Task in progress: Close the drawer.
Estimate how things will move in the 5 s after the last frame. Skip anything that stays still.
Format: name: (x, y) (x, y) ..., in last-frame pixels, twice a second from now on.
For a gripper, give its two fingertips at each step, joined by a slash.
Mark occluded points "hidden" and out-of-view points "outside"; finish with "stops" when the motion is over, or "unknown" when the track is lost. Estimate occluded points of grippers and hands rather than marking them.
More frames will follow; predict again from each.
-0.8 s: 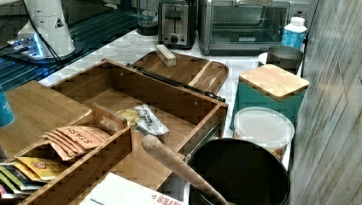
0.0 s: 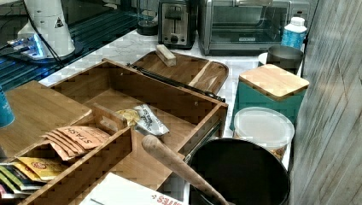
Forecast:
wooden drawer with black handle: (141, 108) (141, 108) (141, 108) (141, 108) (141, 108) (140, 109) (139, 110) (119, 124) (100, 138) (91, 146) (87, 149)
black robot gripper: outside outside (203, 59)/(206, 60) (196, 71)/(200, 72) (188, 77)/(192, 78) (180, 81)/(184, 82) (172, 86)/(176, 87) (162, 102)/(166, 104) (152, 119)/(157, 121) (146, 128)/(151, 130) (142, 132)/(147, 133)

